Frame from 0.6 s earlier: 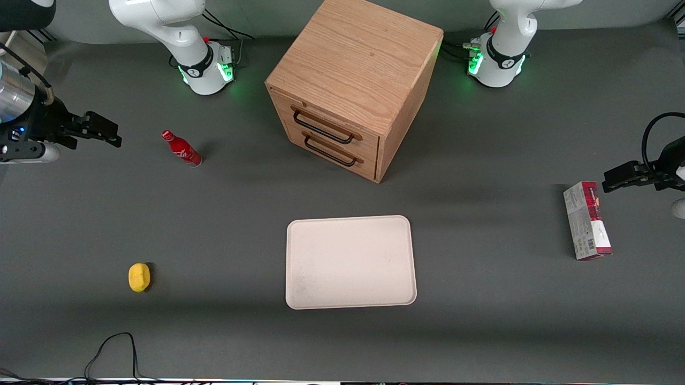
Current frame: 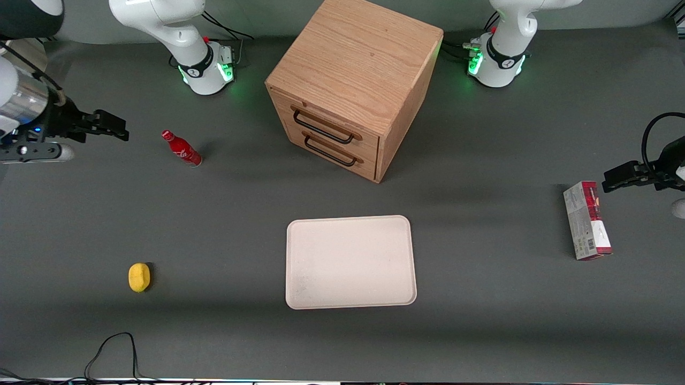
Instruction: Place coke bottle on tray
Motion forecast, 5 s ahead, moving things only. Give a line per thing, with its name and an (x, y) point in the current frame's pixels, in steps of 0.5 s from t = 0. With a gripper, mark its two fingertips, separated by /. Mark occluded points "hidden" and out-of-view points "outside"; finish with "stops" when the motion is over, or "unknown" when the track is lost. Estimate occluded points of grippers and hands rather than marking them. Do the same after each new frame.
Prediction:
red coke bottle: (183, 150) (183, 150) (183, 150) (183, 150) (183, 150) (181, 154) (183, 166) (212, 199) (242, 233) (279, 267) (302, 284)
gripper: (87, 139)/(126, 138) (133, 129)/(164, 127) (157, 132)/(184, 130) (157, 140)/(184, 138) (163, 141)/(181, 140) (167, 143)/(176, 142) (160, 154)/(170, 153) (159, 170)/(172, 169) (203, 214)/(217, 211) (271, 266)/(284, 262) (291, 278)/(302, 274)

